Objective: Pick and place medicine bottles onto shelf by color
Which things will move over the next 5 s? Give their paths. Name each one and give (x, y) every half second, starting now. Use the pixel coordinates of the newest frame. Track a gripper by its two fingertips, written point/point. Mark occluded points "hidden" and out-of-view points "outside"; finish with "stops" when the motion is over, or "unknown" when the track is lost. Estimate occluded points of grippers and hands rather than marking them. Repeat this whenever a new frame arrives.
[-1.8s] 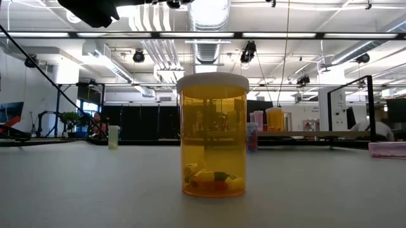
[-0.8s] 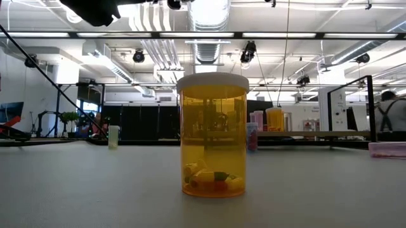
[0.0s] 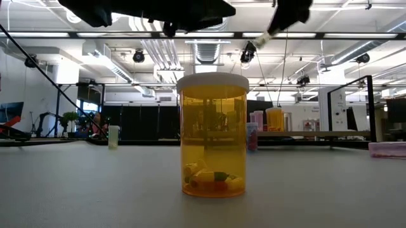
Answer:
small pale yellow vial: (262, 40) (284, 76) (302, 107) (305, 118) (305, 121) stops
robot's left gripper: (222, 19)/(233, 11) (222, 30)/(233, 23) (221, 36)/(232, 30) (220, 39)/(231, 34) (219, 41)/(230, 36) (219, 41)/(230, 37) (219, 41)/(230, 37) (182, 49)/(195, 53) (150, 86)/(162, 91) (137, 105)/(146, 106) (108, 110)/(119, 113)
robot's right gripper: (268, 31)/(269, 34) (295, 76)/(298, 76) (302, 104)/(304, 103) (308, 116)/(311, 115) (305, 120)/(307, 120) (303, 121)/(305, 120) (301, 118)/(304, 117) (297, 87)/(302, 87) (286, 62)/(291, 63) (280, 71)/(284, 72) (279, 76)/(282, 77)

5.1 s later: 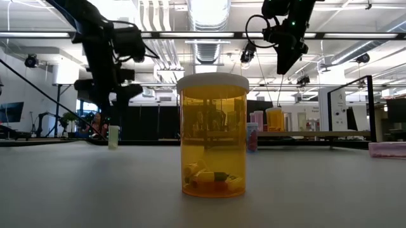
small pale yellow vial: (113, 137) (113, 137) (113, 137) (116, 137) (132, 136) (159, 119) (194, 113) (221, 126) (230, 136) stops
robot's left gripper: (110, 115)/(123, 118) (108, 123)/(121, 127) (108, 129)/(122, 133) (111, 130)/(119, 133) (120, 133)/(127, 134) (162, 116)/(169, 115) (194, 99)/(201, 94) (228, 122)/(235, 118) (237, 128)/(244, 126) (238, 129)/(245, 126) (236, 125)/(247, 120)
robot's right gripper: (279, 75)/(283, 76) (279, 75)/(283, 76) (279, 75)/(283, 76) (279, 75)/(283, 76) (279, 75)/(283, 76) (279, 75)/(283, 76) (278, 74)/(282, 75) (269, 61)/(271, 64) (269, 57)/(270, 60) stops

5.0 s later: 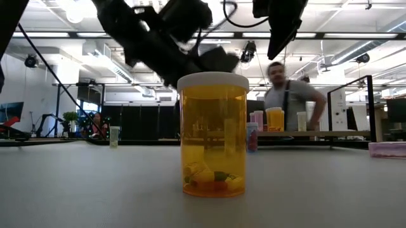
small pale yellow vial: (230, 137) (230, 137) (230, 137) (230, 137) (230, 137) (230, 137) (230, 137) (234, 122) (250, 98) (276, 99) (294, 111)
robot's left gripper: (236, 125)/(247, 120) (197, 81)/(204, 73) (160, 102)/(169, 93) (158, 104)/(167, 96) (157, 105)/(166, 96) (157, 105)/(166, 97) stops
robot's right gripper: (270, 57)/(270, 60) (262, 62)/(261, 65) (244, 64)/(240, 72) (233, 87)/(228, 94) (228, 113)/(224, 116) (228, 121)/(225, 122) (229, 125)/(226, 125) (230, 116)/(228, 117) (246, 82)/(244, 84) (273, 91)/(272, 90) (291, 107)/(296, 106)

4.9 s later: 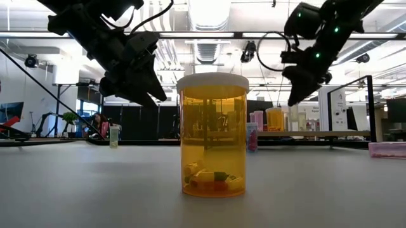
small pale yellow vial: (293, 110) (298, 115) (304, 120) (306, 121) stops
robot's left gripper: (156, 107)/(165, 99) (156, 106)/(165, 99) (156, 106)/(165, 99) (156, 106)/(165, 99) (156, 106)/(165, 99) (156, 106)/(165, 99) (148, 92)/(160, 89) (124, 108)/(136, 107) (111, 117)/(124, 116) (107, 128)/(120, 128) (108, 132)/(120, 133)
robot's right gripper: (289, 105)/(292, 104) (296, 116)/(301, 115) (299, 116)/(304, 115) (302, 119)/(308, 117) (302, 119)/(309, 117) (293, 105)/(301, 102) (275, 79)/(282, 78) (270, 71)/(278, 70) stops

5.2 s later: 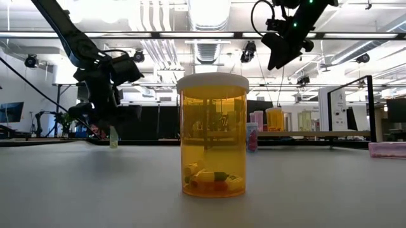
small pale yellow vial: (114, 137) (126, 136) (160, 119) (186, 113) (204, 126) (218, 136) stops
robot's left gripper: (110, 133)/(118, 133) (122, 133)/(128, 133) (161, 119)/(165, 118) (189, 111)/(194, 108) (219, 125)/(224, 124) (218, 133)/(223, 133) (219, 133)/(224, 133) (221, 131)/(226, 131) (221, 131)/(226, 132) (219, 132)/(226, 132) (218, 115)/(232, 111)
robot's right gripper: (269, 70)/(277, 70) (270, 73)/(277, 72) (270, 73)/(277, 72) (262, 73)/(267, 75) (258, 62)/(260, 66) (252, 55)/(255, 60) stops

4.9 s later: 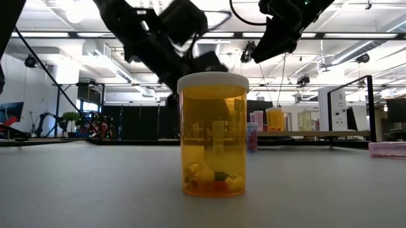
small pale yellow vial: (218, 137) (218, 137) (218, 137) (218, 137) (218, 137) (218, 137) (235, 132) (264, 124) (293, 116) (308, 117) (313, 120)
robot's left gripper: (218, 124)/(231, 122) (183, 105)/(192, 102) (155, 110)/(164, 105) (149, 117)/(158, 114) stops
robot's right gripper: (253, 57)/(255, 61) (241, 56)/(244, 62) (219, 92)/(221, 94) (208, 104)/(211, 104) (210, 123)/(214, 123) (211, 125)/(214, 125) (215, 113)/(217, 114) (253, 81)/(256, 81) (294, 109)/(299, 109) (304, 114)/(310, 113) (309, 116)/(315, 115)

